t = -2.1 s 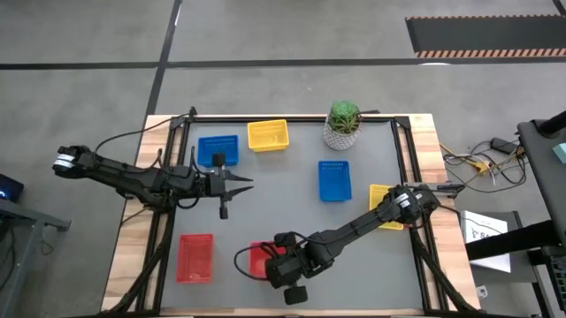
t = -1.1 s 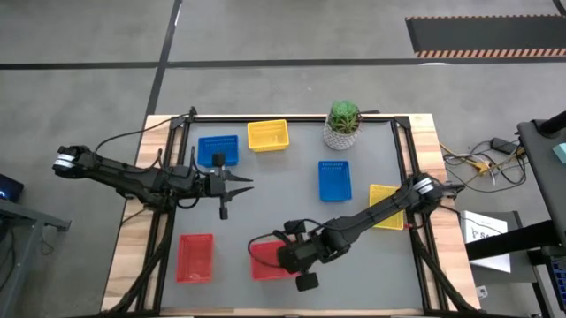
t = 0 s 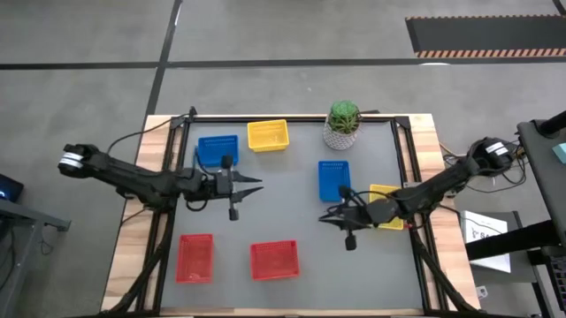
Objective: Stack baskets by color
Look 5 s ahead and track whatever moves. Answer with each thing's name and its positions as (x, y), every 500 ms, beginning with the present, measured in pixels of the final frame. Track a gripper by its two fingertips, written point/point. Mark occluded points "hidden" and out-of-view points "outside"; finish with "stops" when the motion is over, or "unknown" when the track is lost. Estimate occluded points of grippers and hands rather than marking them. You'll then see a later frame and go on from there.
blue basket: (334, 181) (334, 181) (334, 181) (334, 181) (334, 181) (334, 181) (334, 181) (332, 181) (329, 180) (323, 181) (323, 180)
robot's left gripper: (263, 182)/(263, 186) (286, 187)/(286, 192) (294, 193)/(294, 197) (317, 203)/(317, 207) (334, 204)/(334, 208) (335, 204)/(335, 209) (337, 196)/(338, 208) (335, 195)/(336, 206) (328, 198)/(329, 204) (303, 190)/(303, 193) (324, 185)/(324, 188)
robot's right gripper: (317, 220)/(317, 220) (328, 198)/(328, 198) (345, 191)/(345, 191) (345, 191)/(345, 191) (358, 189)/(358, 189) stops

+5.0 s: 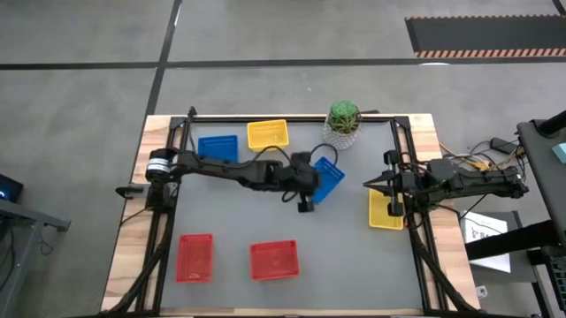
blue basket: (323, 180) (322, 178) (321, 176) (320, 174) (320, 173) (320, 173) (320, 173) (318, 173) (299, 172) (257, 158) (218, 142)
robot's left gripper: (322, 182)/(322, 186) (326, 202)/(326, 202) (314, 198)/(314, 199) (317, 190)/(317, 190) (326, 185)/(327, 190) (330, 181)/(331, 188) (328, 183)/(329, 189) (327, 186)/(327, 186) (308, 187)/(308, 187) (262, 172)/(262, 172) (227, 152)/(227, 152)

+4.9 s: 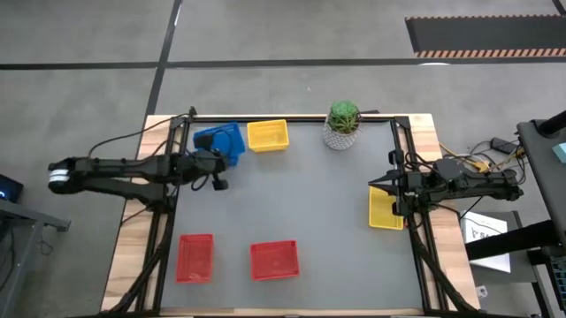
robot's left gripper: (231, 155)/(231, 155) (224, 156)/(224, 156) (226, 157)/(226, 157) (227, 153)/(227, 156) (229, 145)/(230, 149) (227, 155)/(228, 159) (237, 162)/(237, 163) (261, 181)/(261, 181) (274, 179)/(274, 179) (276, 175)/(276, 175) (277, 173)/(277, 173)
robot's right gripper: (364, 186)/(364, 186) (364, 186)/(364, 186) (364, 186)/(364, 186) (364, 186)/(364, 186) (364, 186)/(364, 186) (364, 186)/(364, 186) (364, 186)/(364, 186) (365, 185)/(365, 185) (351, 186)/(351, 186) (340, 193)/(340, 193) (353, 199)/(353, 199)

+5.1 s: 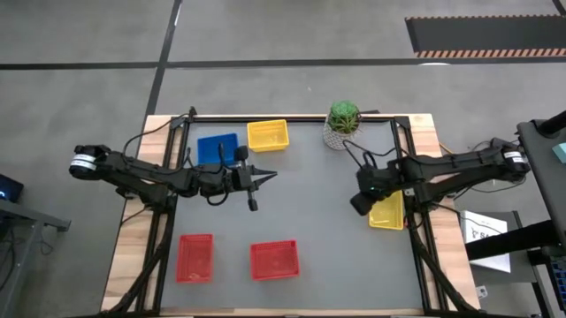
yellow basket: (386, 207) (386, 207) (380, 203) (368, 198) (336, 179) (291, 151) (272, 136) (267, 128) (267, 129) (267, 133) (267, 134)
robot's left gripper: (276, 173)/(276, 173) (276, 174)/(276, 174) (275, 176)/(275, 176) (274, 176)/(274, 176) (269, 176)/(269, 176) (254, 170)/(254, 170) (244, 167)/(244, 167) stops
robot's right gripper: (359, 199)/(359, 199) (366, 206)/(373, 202) (363, 209)/(367, 206) (353, 207)/(354, 206) (331, 195)/(331, 195) (292, 167)/(292, 167) (275, 150)/(275, 150) (270, 139)/(270, 139) (270, 139)/(269, 138) (269, 142)/(270, 135) (273, 152)/(274, 144)

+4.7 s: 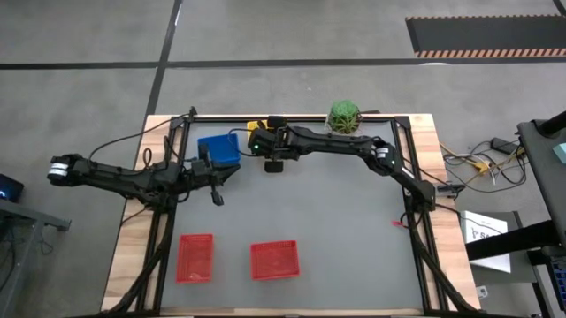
robot's left gripper: (240, 165)/(240, 165) (241, 166)/(241, 166) (245, 168)/(245, 168) (249, 169)/(249, 169) (258, 172)/(258, 172) (266, 174)/(266, 174) (269, 189)/(269, 189) (254, 225)/(254, 225) (228, 255)/(228, 255) (216, 256)/(216, 256) (213, 260)/(218, 261)
robot's right gripper: (269, 144)/(270, 136) (277, 163)/(278, 155) (284, 187)/(285, 179) (300, 189)/(301, 181) (312, 190)/(312, 182) (324, 187)/(324, 178) (335, 186)/(335, 177) (338, 189)/(337, 180) stops

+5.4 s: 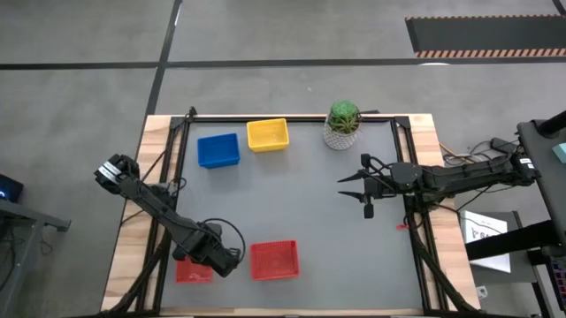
red basket: (195, 258) (195, 258) (195, 258) (193, 256) (194, 254) (212, 248) (229, 244) (247, 247) (264, 250) (275, 254) (274, 259)
robot's left gripper: (209, 262)/(216, 263) (208, 264)/(215, 266) (200, 258)/(214, 262) (204, 258)/(211, 261) (206, 263)/(206, 263) (201, 267)/(201, 267) (234, 254)/(234, 254) (264, 254)/(264, 254) (270, 262)/(270, 262) (273, 266)/(273, 268) (271, 264)/(272, 270)

